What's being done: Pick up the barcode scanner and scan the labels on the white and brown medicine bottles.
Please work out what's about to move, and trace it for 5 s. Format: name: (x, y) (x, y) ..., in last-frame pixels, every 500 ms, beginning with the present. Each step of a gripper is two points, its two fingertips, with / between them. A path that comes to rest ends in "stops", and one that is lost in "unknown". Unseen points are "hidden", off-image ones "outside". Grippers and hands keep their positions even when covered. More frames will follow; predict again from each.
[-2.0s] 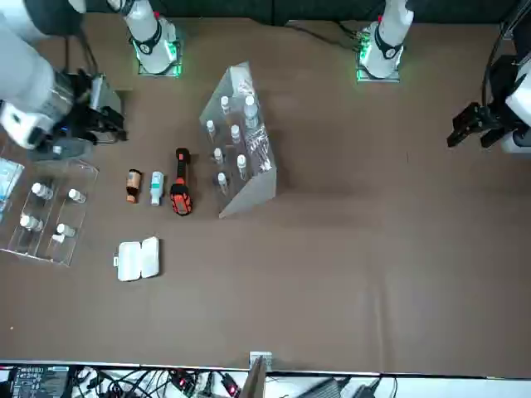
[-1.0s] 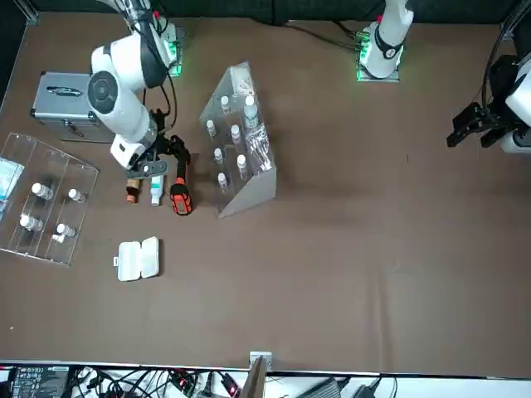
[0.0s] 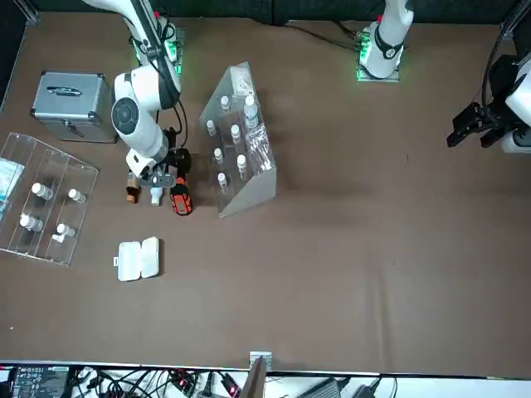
orange and black barcode scanner: (181, 184) (181, 184) (181, 184) (177, 185) (152, 164) (143, 155) (145, 154) (140, 152) (133, 151) (122, 151) (117, 150)
left gripper: (174, 162)/(190, 167) (175, 169)/(192, 172) (178, 169)/(187, 172) (175, 167)/(184, 172) (150, 146)/(158, 153) (143, 142)/(151, 149) (144, 141)/(152, 148) (139, 139)/(147, 146) (132, 138)/(140, 144) (121, 138)/(128, 145) (116, 138)/(124, 145)

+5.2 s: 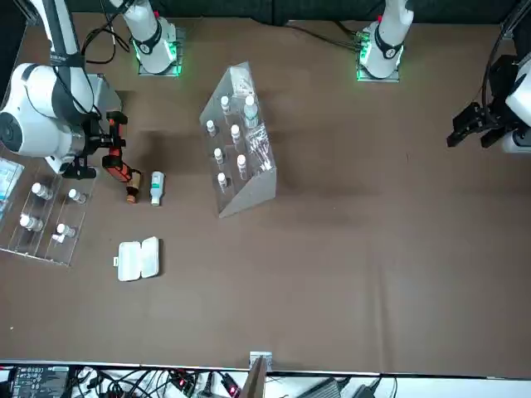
orange and black barcode scanner: (117, 150) (137, 163) (164, 177) (176, 186) (180, 188) stops
left gripper: (116, 138)/(124, 144) (137, 148)/(145, 156) (162, 161)/(171, 167) (174, 171)/(183, 175) (177, 173)/(187, 176) (176, 173)/(189, 178) (160, 169)/(177, 181) (126, 155)/(140, 178) (107, 135)/(120, 158) (89, 116)/(100, 138) (70, 96)/(80, 119)

